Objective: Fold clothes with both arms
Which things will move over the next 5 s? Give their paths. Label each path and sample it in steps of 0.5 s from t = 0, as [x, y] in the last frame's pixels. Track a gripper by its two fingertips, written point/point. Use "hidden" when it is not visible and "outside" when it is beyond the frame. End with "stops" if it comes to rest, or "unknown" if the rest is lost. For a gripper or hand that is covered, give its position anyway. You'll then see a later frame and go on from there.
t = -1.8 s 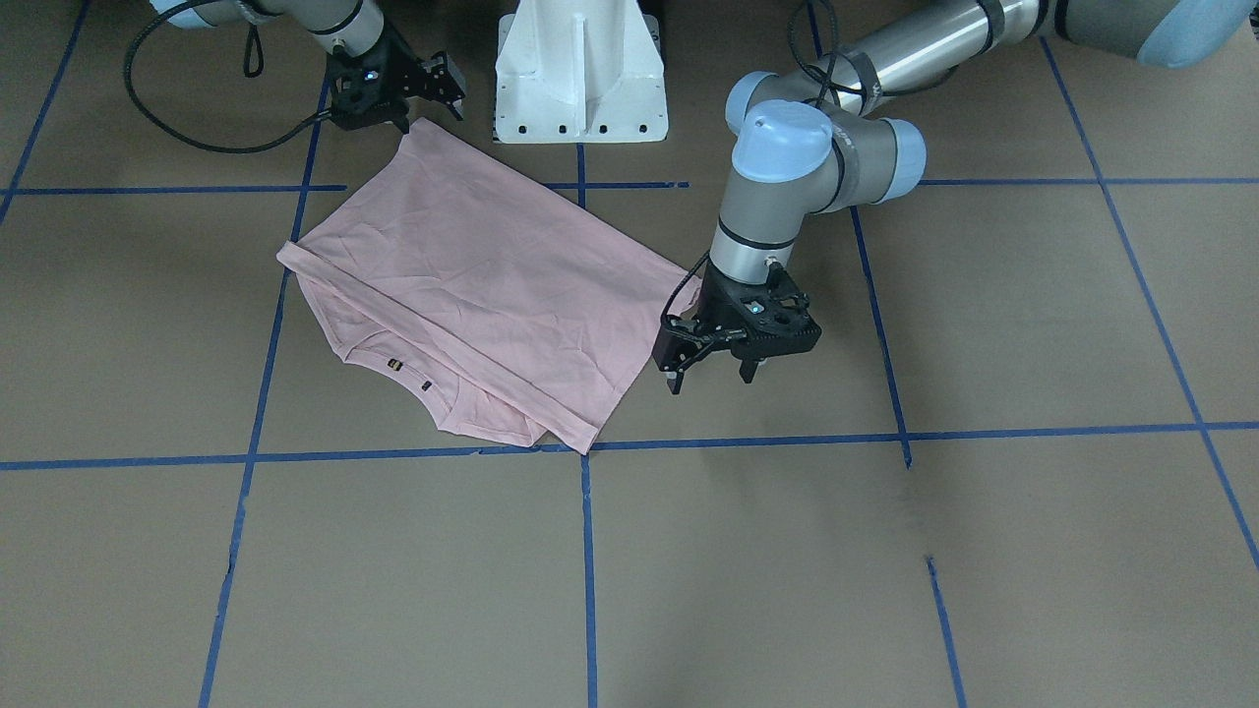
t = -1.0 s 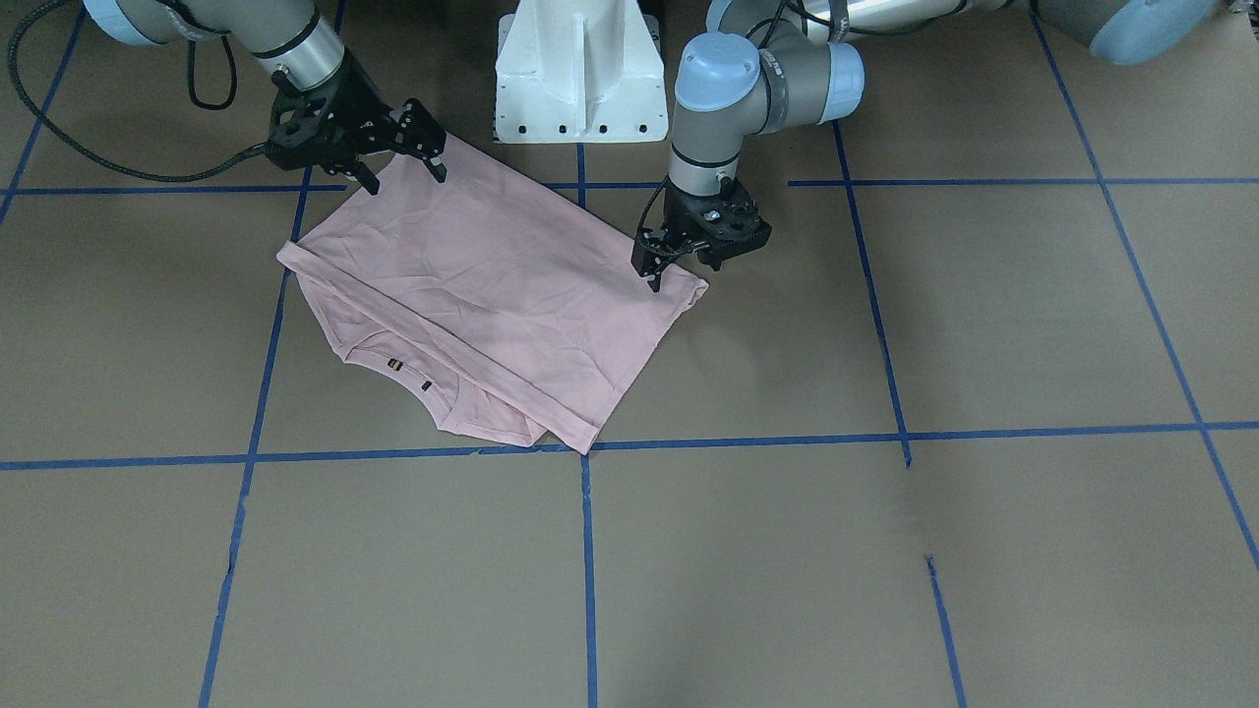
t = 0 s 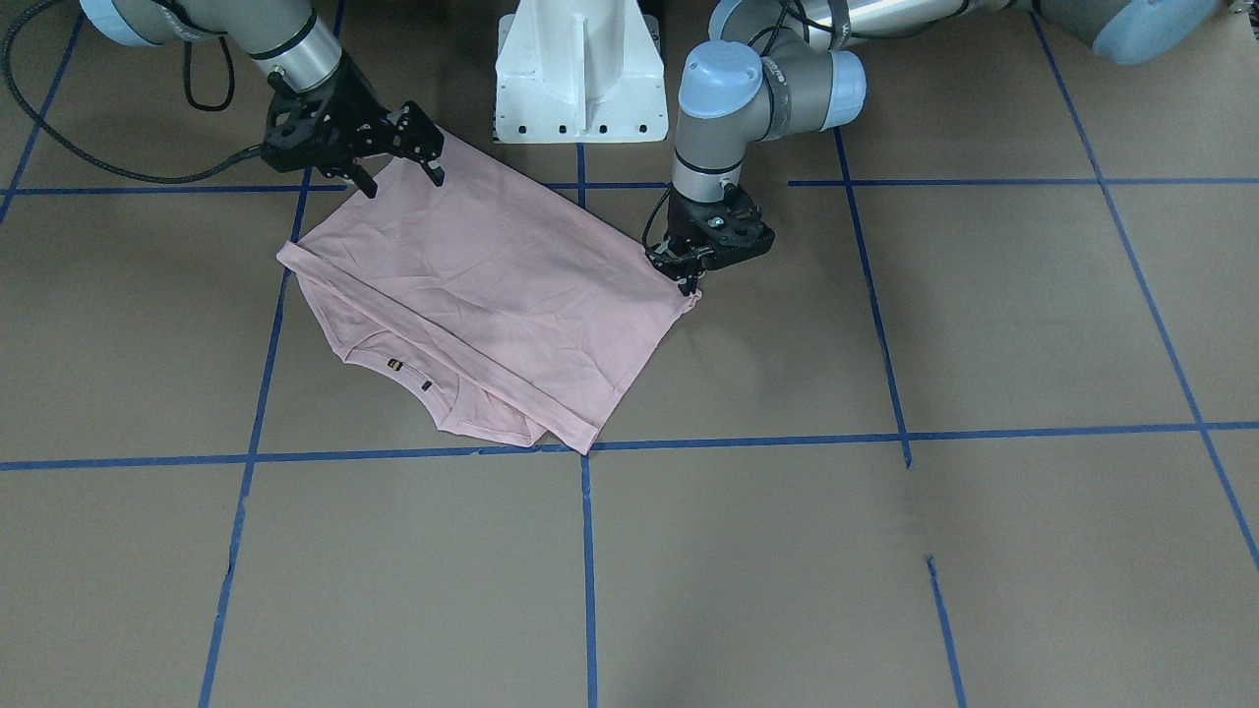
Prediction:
pink t-shirt: [492, 295] [520, 324] [548, 353] [572, 377] [584, 391] [596, 403] stops
robot's left gripper: [689, 294]/[682, 296] [700, 312]/[699, 313] [726, 385]/[725, 385] [739, 496]/[738, 496] [746, 552]/[729, 557] [769, 536]/[704, 549] [787, 432]/[716, 444] [768, 329]/[710, 347] [734, 261]/[686, 286] [713, 222]/[669, 251] [700, 205]/[656, 234]
robot's right gripper: [442, 185]/[380, 197] [439, 189]/[376, 201] [436, 192]/[373, 203] [433, 195]/[370, 206] [432, 198]/[368, 209] [422, 207]/[359, 217] [408, 223]/[343, 231] stops

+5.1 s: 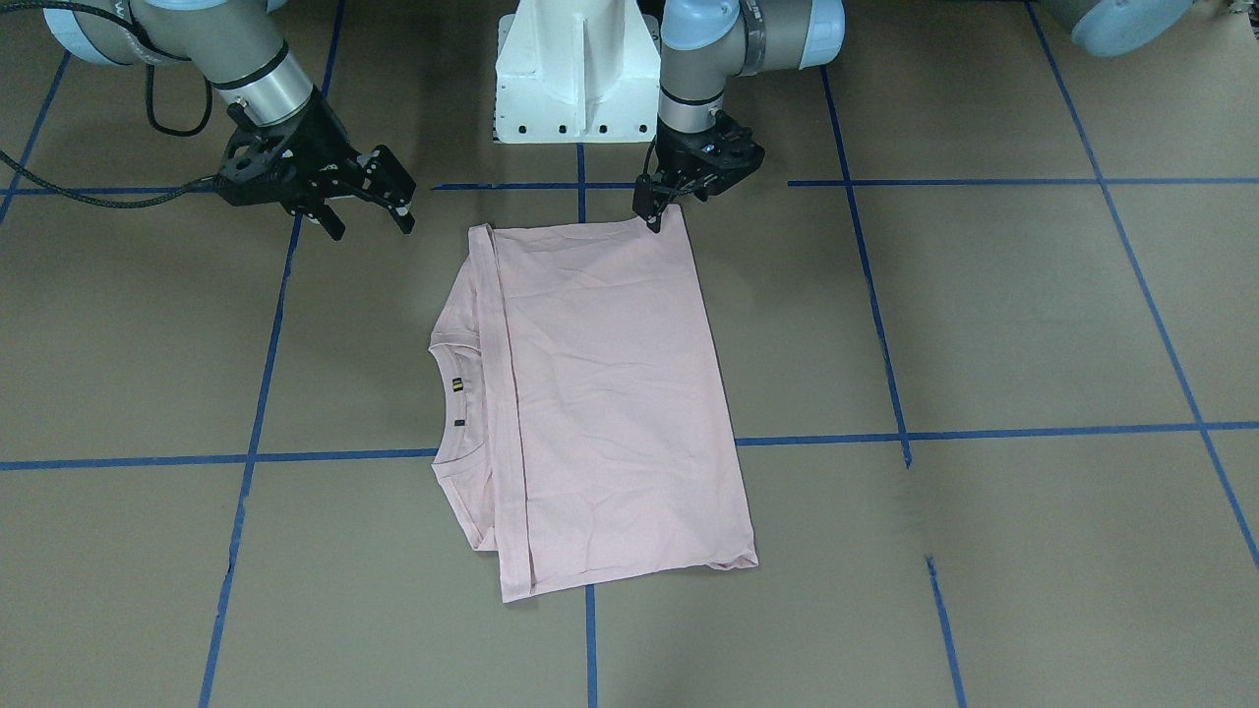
robot's left gripper: [698, 204]/[654, 232] [693, 203]/[652, 229] [691, 208]/[655, 230] [678, 219]/[668, 225] [673, 216]/[673, 216] stops
robot's right gripper: [411, 232]/[346, 240] [410, 233]/[345, 240] [410, 233]/[345, 240] [410, 232]/[345, 239] [409, 234]/[344, 240] [447, 233]/[384, 228] [498, 238]/[441, 221] [503, 260]/[447, 239] [514, 272]/[458, 254] stops

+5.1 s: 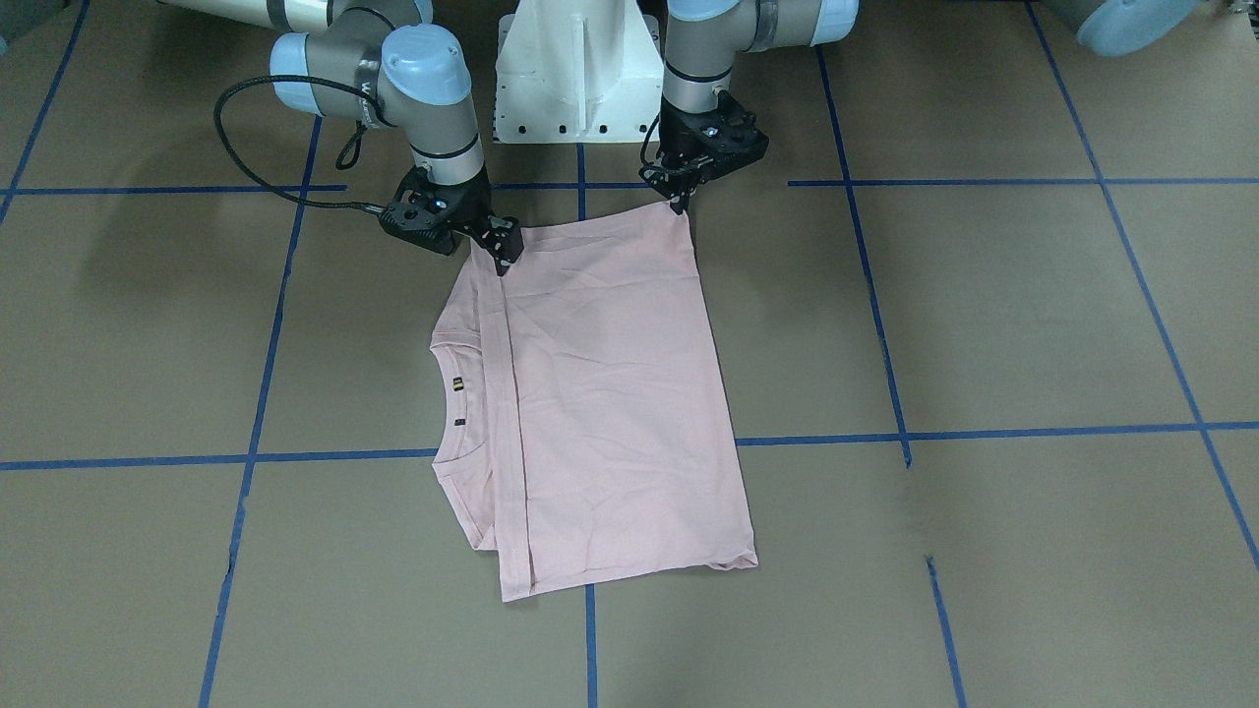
pink t-shirt: [596, 403] [596, 403] [596, 402] [590, 374] [582, 341] [574, 312] [574, 327] [574, 344] [574, 370] [574, 395] [574, 412]
robot's left gripper: [678, 214]/[677, 214] [678, 214]/[677, 214] [678, 214]/[677, 215] [677, 210]/[677, 211] [668, 184]/[667, 184] [672, 131]/[672, 131] [682, 161]/[681, 161] [692, 241]/[691, 241] [693, 273]/[692, 273] [713, 404]/[712, 404] [776, 474]/[733, 491]
robot's right gripper: [505, 275]/[453, 256] [495, 273]/[470, 264] [487, 267]/[485, 266] [489, 253]/[487, 252] [489, 222]/[487, 222] [478, 172]/[475, 172] [492, 197]/[489, 196] [483, 247]/[480, 246] [483, 293]/[481, 292] [487, 428]/[484, 426] [457, 558]/[415, 529]

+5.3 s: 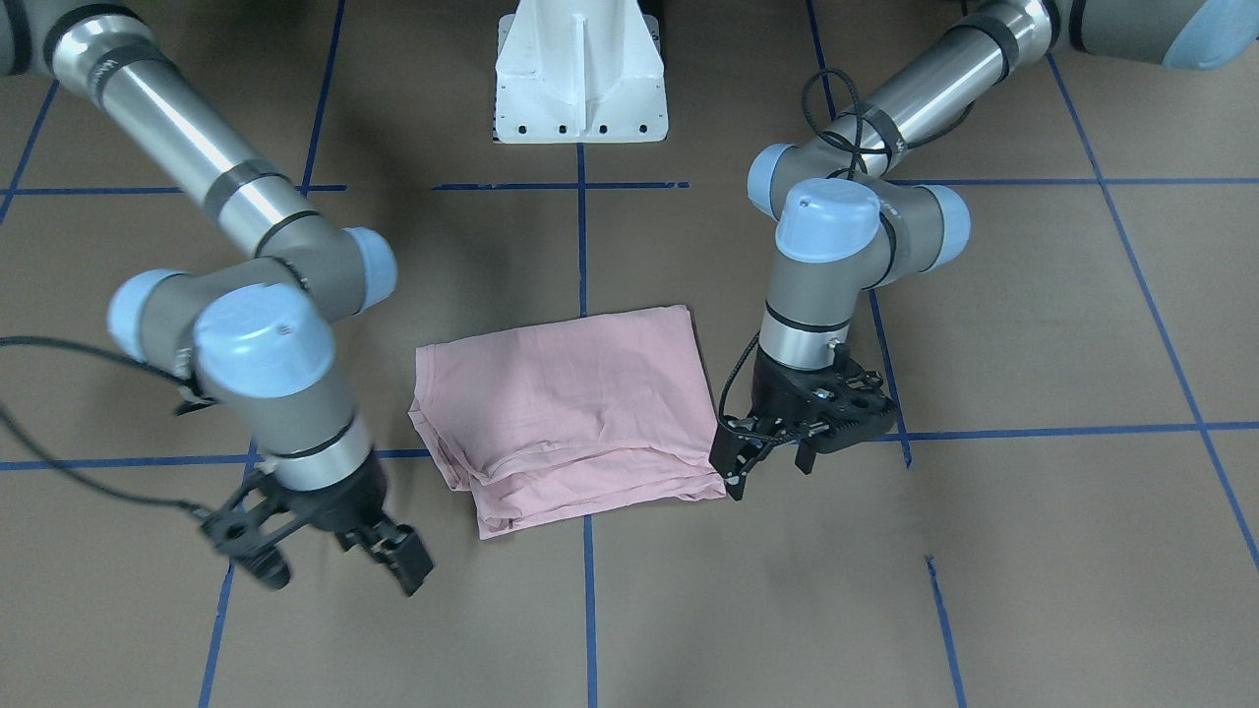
robot's left gripper: [808, 479]/[742, 501] [978, 494]/[898, 504] [1239, 459]/[1136, 454] outside outside outside outside outside outside outside outside
robot's right gripper: [401, 600]/[339, 561] [117, 607]/[29, 592] outside outside outside outside outside outside outside stops

